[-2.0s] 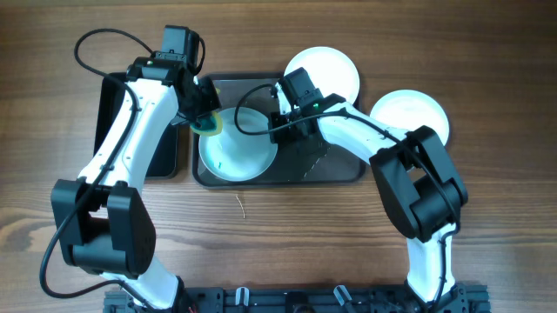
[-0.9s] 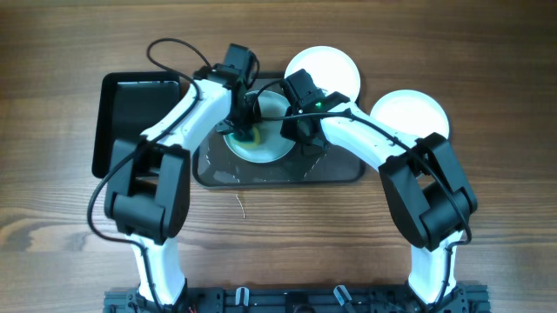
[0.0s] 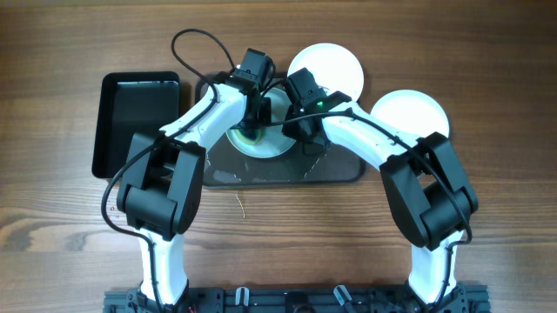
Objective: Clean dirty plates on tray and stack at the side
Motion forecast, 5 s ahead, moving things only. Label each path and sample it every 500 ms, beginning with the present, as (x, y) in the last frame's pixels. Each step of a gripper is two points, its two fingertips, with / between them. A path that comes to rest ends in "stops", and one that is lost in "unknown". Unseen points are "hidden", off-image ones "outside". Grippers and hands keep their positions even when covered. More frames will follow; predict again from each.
green and yellow sponge: (252, 130) (239, 129) (244, 132) (249, 135) (208, 119) (195, 121) stops
pale bluish plate: (262, 123) (255, 125) (252, 129) (248, 133) (246, 136) (260, 132) (280, 95) (290, 78) (321, 80) (370, 85) (419, 90)
robot's left gripper: (256, 121)/(256, 121) (232, 118)/(232, 118) (256, 133)/(256, 133) (245, 125)/(245, 125) (207, 108)/(208, 108) (193, 108)/(193, 108) stops
robot's right gripper: (298, 130)/(299, 130) (290, 130)/(291, 130) (287, 133)/(288, 133) (284, 134)/(285, 134) (284, 137)/(284, 137) (301, 120)/(301, 120) (317, 93)/(318, 93) (312, 79)/(312, 79) (309, 102)/(309, 102) (360, 84)/(361, 84) (460, 112)/(460, 112)

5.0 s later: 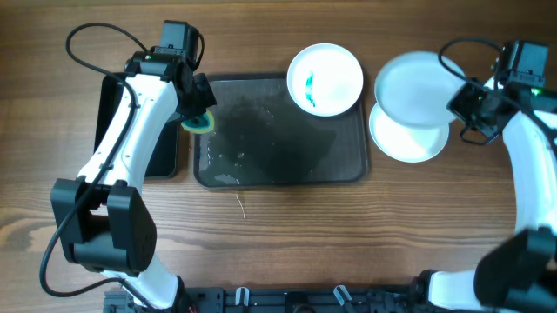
green and yellow sponge: (198, 121) (198, 121) (198, 119) (198, 118) (198, 118) (198, 118) (198, 118) (205, 120) (221, 125) (247, 136) (259, 143)
pale bluish plate: (419, 90) (412, 114) (409, 125) stops
white plate: (325, 79) (325, 79) (325, 79) (325, 79) (324, 80) (324, 80) (311, 86) (286, 104) (275, 130) (272, 135) (272, 135)
robot's left gripper: (196, 108)/(196, 108) (196, 108)/(196, 108) (196, 108)/(196, 108) (196, 106)/(197, 106) (196, 106)/(197, 106) (196, 106)/(197, 106) (196, 106)/(197, 106) (196, 106)/(197, 106) (216, 108)/(216, 108) (252, 127)/(252, 127) (261, 137)/(261, 137)
robot's right gripper: (460, 112)/(460, 112) (448, 134)/(449, 135) (436, 119)/(450, 128) (372, 56)/(393, 60) (359, 67)/(369, 68) (359, 75)/(360, 75) (352, 83)/(353, 83) (320, 116)/(321, 116) (308, 133)/(308, 133) stops

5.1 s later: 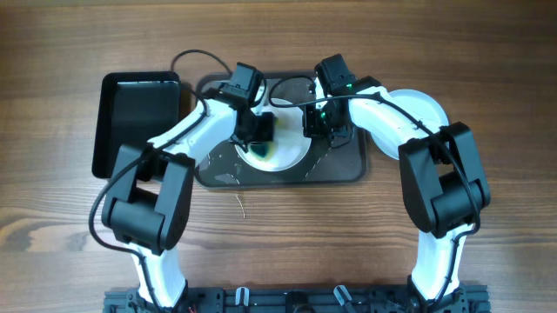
green and yellow sponge: (261, 143) (254, 142) (250, 142) (268, 143) (273, 137) (262, 130) (281, 130) (285, 131) (280, 132) (275, 134) (241, 134)
robot's left gripper: (271, 138)/(271, 138) (265, 129)/(265, 129) (246, 135)/(246, 135) (283, 154)/(283, 154) (274, 124)/(274, 124) (238, 127)/(238, 127) (292, 139)/(292, 139) (249, 114)/(249, 114) (238, 138)/(239, 138) (280, 132)/(280, 132) (233, 122)/(234, 122)
robot's right gripper: (308, 133)/(308, 133) (306, 133)/(306, 133) (304, 134)/(304, 134) (304, 132)/(304, 132) (303, 132)/(303, 132) (299, 134)/(299, 134) stops

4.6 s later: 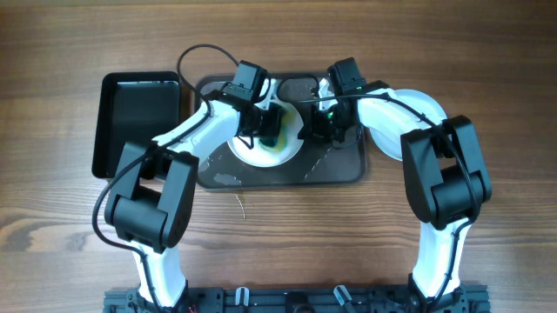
green and yellow sponge: (274, 134) (233, 135) (223, 136) (229, 137) (231, 137) (231, 137) (231, 137) (231, 136) (231, 136) (192, 129) (149, 127)
white plate: (265, 133) (270, 136) (285, 129) (306, 118) (327, 93) (317, 99) (340, 105) (399, 108) (410, 121) stops
robot's left gripper: (274, 127)/(274, 127) (228, 123)/(228, 123) (220, 126)/(220, 126) (229, 128)/(229, 128) (232, 128)/(233, 128) (232, 128)/(233, 128) (233, 127)/(233, 127) (233, 126)/(233, 126) (233, 126)/(233, 126) (204, 119)/(204, 119) (139, 113)/(139, 112)
robot's right gripper: (300, 137)/(300, 137) (299, 139)/(300, 139) (338, 122)/(339, 122) (347, 113)/(348, 113) (360, 95)/(360, 95) (351, 98)/(351, 98) (374, 111)/(375, 111) (454, 120)/(454, 121) (442, 136)/(450, 140) (423, 102)/(444, 114) (382, 99)/(409, 107)

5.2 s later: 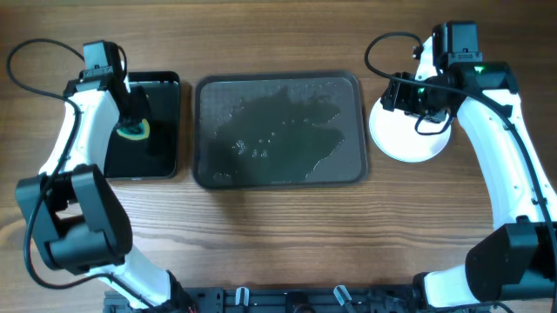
robot's left gripper: (133, 116)/(133, 116) (122, 124)/(143, 120) (103, 70)/(156, 65) (105, 71)/(158, 66) (105, 71)/(158, 66) (105, 72)/(158, 67) (106, 72)/(158, 67) (105, 72)/(158, 67) (105, 72)/(158, 67) (103, 71)/(157, 66) (92, 100)/(154, 96)
robot's right gripper: (383, 101)/(410, 108) (383, 103)/(410, 109) (392, 87)/(437, 94) (441, 108)/(502, 110) (449, 129)/(513, 129) (409, 129)/(461, 123) (384, 164)/(430, 152) (374, 171)/(420, 155) stops

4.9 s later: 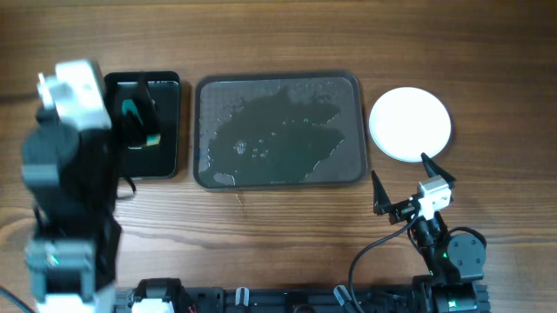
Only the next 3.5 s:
robot's left gripper: (80, 85)/(144, 79) (135, 145)/(187, 149) (144, 158)/(194, 162) (148, 162)/(195, 166) stops

